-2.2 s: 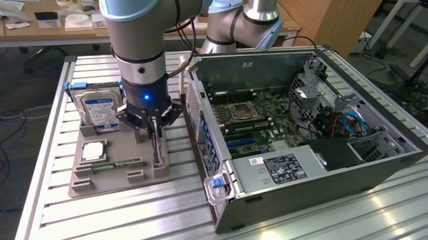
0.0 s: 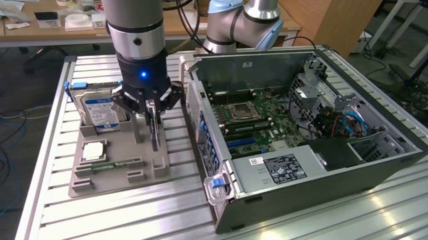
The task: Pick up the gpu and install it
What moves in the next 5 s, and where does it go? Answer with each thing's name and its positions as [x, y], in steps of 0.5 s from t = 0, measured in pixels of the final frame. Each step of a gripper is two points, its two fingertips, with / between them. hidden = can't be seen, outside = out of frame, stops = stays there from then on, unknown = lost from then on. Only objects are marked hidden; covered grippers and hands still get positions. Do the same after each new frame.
graphics card: [153, 125] [153, 122] [152, 121] [152, 120] [152, 119] [151, 115] [151, 110] [151, 106] [150, 100] [149, 95] [149, 90]
gripper: [158, 121]/[150, 122] [158, 120]/[150, 120] [157, 117]/[149, 118] [157, 117]/[149, 118] [157, 117]/[149, 118] [157, 113]/[149, 114] [156, 109]/[148, 110] [156, 105]/[147, 106] [155, 100]/[147, 101] [155, 95]/[146, 95] [154, 89]/[145, 90]

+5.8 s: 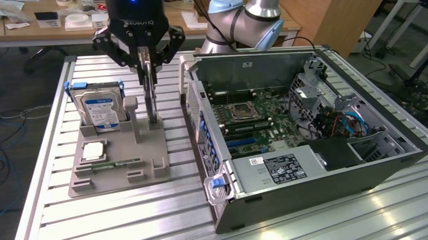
graphics card: [148, 81] [148, 81] [148, 80] [148, 79] [150, 79] [154, 78] [158, 77] [162, 77] [166, 76] [170, 76] [176, 76]
gripper: [153, 82]/[144, 83] [153, 79]/[143, 80] [153, 79]/[143, 80] [153, 79]/[143, 80] [155, 79]/[145, 79] [158, 78]/[149, 79] [162, 78]/[153, 79] [166, 78]/[157, 78] [170, 77]/[160, 78] [173, 77]/[164, 78] [178, 77]/[169, 77]

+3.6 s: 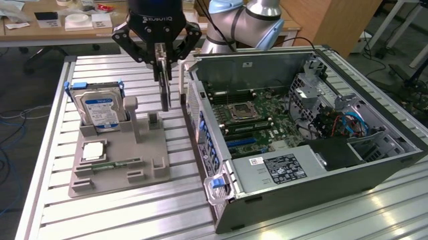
graphics card: [163, 77] [167, 76] [171, 76] [177, 76] [183, 75] [189, 75] [197, 74] [205, 74] [213, 73] [220, 73] [227, 72]
gripper: [167, 78]/[157, 78] [170, 77]/[161, 78] [174, 77]/[165, 78] [179, 77]/[170, 77] [185, 76]/[176, 77] [191, 76]/[182, 76] [198, 75]/[189, 75] [205, 74]/[197, 75] [213, 74]/[205, 74] [220, 73]/[211, 74] [226, 72]/[218, 73]

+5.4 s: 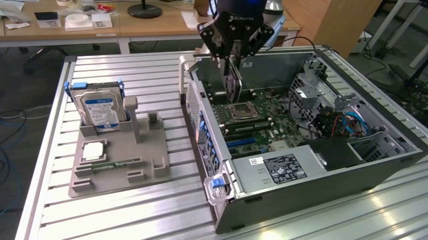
graphics card: [232, 72] [238, 71] [244, 71] [249, 70] [254, 70] [259, 69] [263, 69] [268, 69] [273, 68] [278, 68] [282, 68]
gripper: [231, 72]/[223, 72] [237, 71]/[229, 72] [242, 71]/[235, 71] [248, 71]/[240, 71] [253, 70]/[246, 70] [258, 70]/[251, 70] [263, 69]/[256, 70] [267, 69]/[260, 69] [270, 69]/[263, 69] [279, 68]/[272, 68] [282, 67]/[275, 68]

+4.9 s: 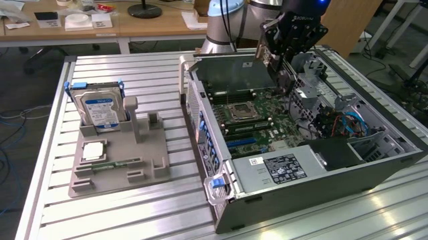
graphics card: [281, 68] [285, 67] [288, 67] [292, 67] [297, 66] [301, 66] [305, 66] [308, 66] stops
gripper: [281, 67]/[275, 68] [285, 67]/[278, 67] [289, 66]/[282, 67] [293, 66]/[286, 66] [298, 66]/[291, 66] [302, 65]/[296, 65] [307, 65]/[300, 65] [312, 64]/[306, 64] stops

